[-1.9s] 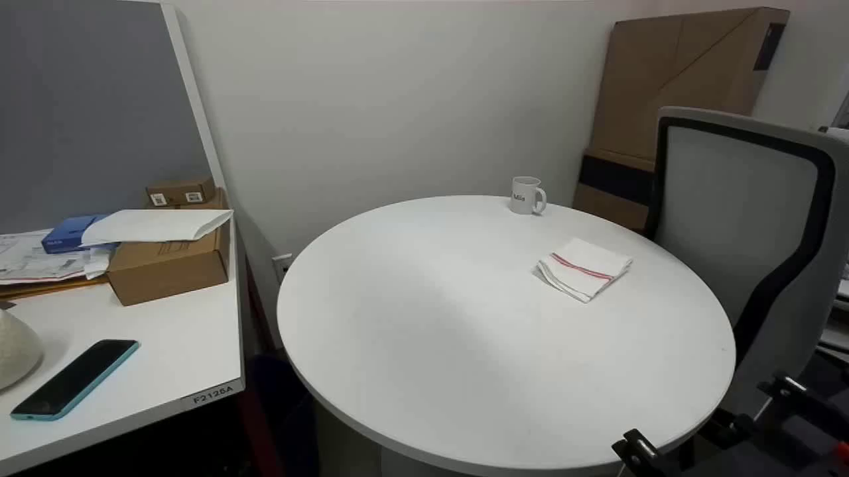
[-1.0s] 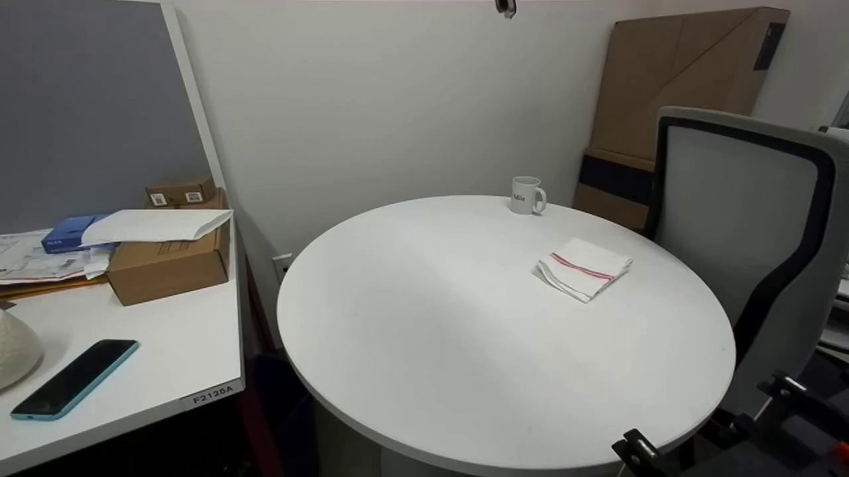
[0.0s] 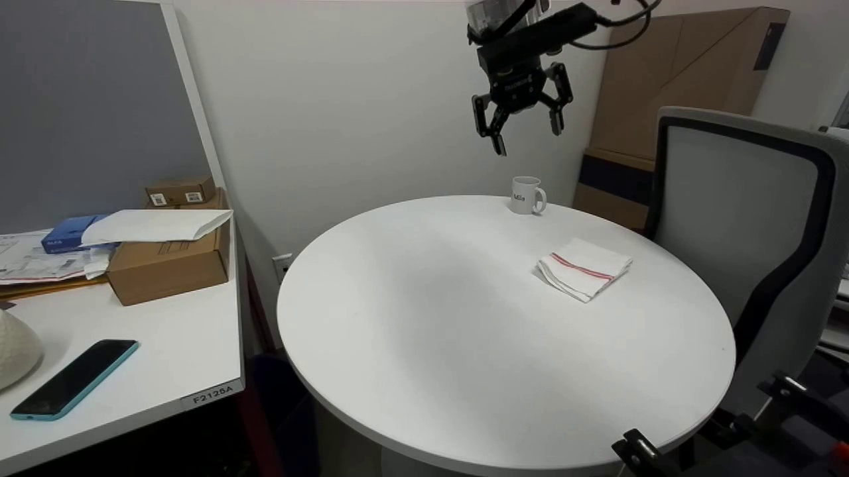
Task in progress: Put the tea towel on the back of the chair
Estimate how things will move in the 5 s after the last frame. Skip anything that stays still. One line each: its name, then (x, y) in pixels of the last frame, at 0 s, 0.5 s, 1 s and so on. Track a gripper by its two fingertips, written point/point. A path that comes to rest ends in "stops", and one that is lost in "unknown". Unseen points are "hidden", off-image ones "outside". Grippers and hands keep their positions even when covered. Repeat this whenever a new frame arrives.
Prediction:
white tea towel with red stripes: (584, 269) (584, 269) (584, 269) (584, 269) (584, 269) (584, 269) (584, 269) (582, 268) (576, 262) (569, 255) (560, 232)
gripper: (554, 135)/(505, 155) (545, 178)/(499, 195) (546, 203)/(504, 220) (559, 223)/(518, 239) (567, 238)/(526, 252) (566, 247)/(526, 260) (564, 252)/(524, 266) (555, 259)/(529, 268) (542, 260)/(539, 261) (538, 246)/(537, 246) (540, 159)/(539, 160)

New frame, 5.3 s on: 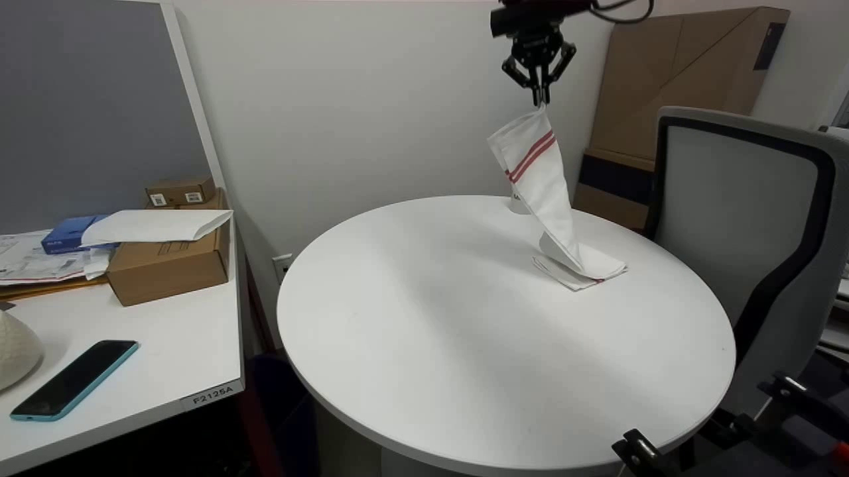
white tea towel with red stripes: (553, 205) (549, 142) (580, 122) (617, 110) (655, 98) (659, 94) (661, 98) (699, 108) (732, 115) (738, 119) (733, 136)
gripper: (544, 106)/(542, 106) outside/(555, 0) outside outside outside outside outside outside outside outside outside

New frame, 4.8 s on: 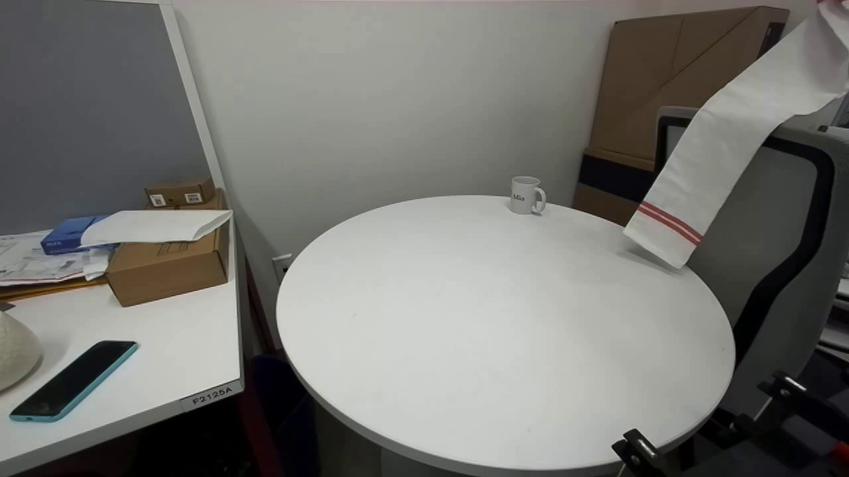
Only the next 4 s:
white tea towel with red stripes: (739, 125) (725, 154) (712, 184) stops
gripper: outside outside outside outside outside outside outside/(467, 2) outside outside/(445, 3)

